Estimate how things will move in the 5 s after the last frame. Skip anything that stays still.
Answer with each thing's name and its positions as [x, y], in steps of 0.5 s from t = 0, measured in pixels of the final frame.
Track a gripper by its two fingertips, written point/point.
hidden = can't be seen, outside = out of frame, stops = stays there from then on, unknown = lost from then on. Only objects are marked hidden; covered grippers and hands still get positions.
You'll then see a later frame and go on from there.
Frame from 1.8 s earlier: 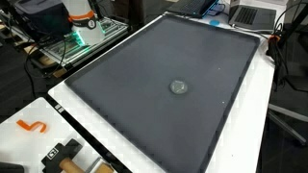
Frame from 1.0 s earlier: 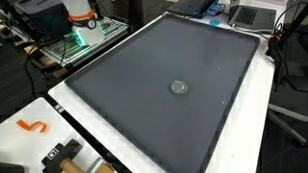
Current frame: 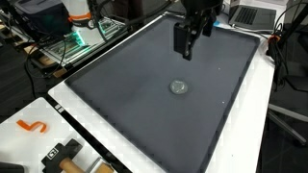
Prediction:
gripper: [187, 59]/[204, 37] [176, 76]/[193, 53] [170, 87]/[187, 65] [168, 97]/[184, 76] [174, 92]/[191, 72] [179, 82]/[198, 64] [180, 75]/[197, 62] [181, 66]/[195, 59] [182, 66]/[192, 61] [185, 67]/[193, 62] [190, 65]/[198, 60]

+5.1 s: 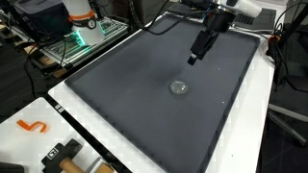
gripper: [191, 64]/[199, 60] [193, 62]/[202, 56] [191, 63]/[204, 52] [188, 65]/[203, 53] [186, 67]/[201, 55] [176, 83]/[191, 71] [171, 88]/[185, 75] [169, 90]/[182, 78] [172, 91]/[181, 83] [177, 88]/[179, 86] [177, 87]/[178, 86]

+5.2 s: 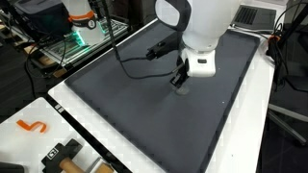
gripper: [178, 87]/[178, 86] [176, 88]/[180, 85] [174, 91]/[185, 80] [175, 90]/[188, 77] [175, 84]/[190, 70] [165, 88]/[183, 70] [160, 91]/[179, 70] [161, 96]/[179, 76] [160, 100]/[177, 81] [161, 102]/[178, 83] [166, 101]/[184, 81]

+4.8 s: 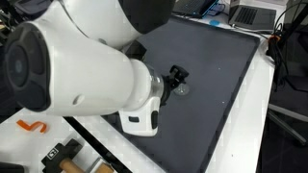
gripper: [163, 102]/[181, 83] [170, 97]/[189, 77] [173, 89]/[192, 72] [177, 84]/[194, 70] [183, 73]/[195, 64] [185, 66]/[192, 60] [185, 65]/[190, 61] [187, 65]/[191, 61] [188, 65]/[193, 61] [195, 65]/[200, 59] [197, 66]/[204, 56]

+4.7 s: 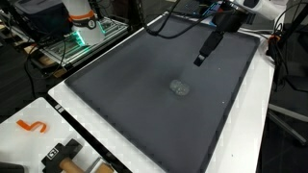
gripper: [197, 65]/[202, 58] [195, 67]/[204, 56] [191, 75]/[203, 63] [192, 77]/[207, 67] [198, 68]/[218, 59] [196, 57]/[220, 50] [191, 53]/[215, 47] [186, 62]/[212, 57] [177, 78]/[200, 75] [168, 86]/[189, 83] [169, 86]/[186, 85]

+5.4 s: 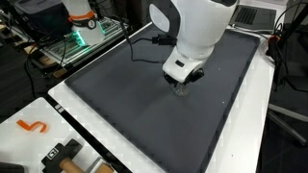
gripper: [174, 86]/[182, 85] [178, 86]/[179, 85] [178, 86]/[179, 86] [173, 86]/[182, 85] [167, 85]/[188, 84] [166, 84]/[188, 83] [165, 83]/[191, 80] [166, 86]/[193, 82] [170, 94]/[197, 91] [175, 99]/[202, 94] [172, 95]/[199, 89]

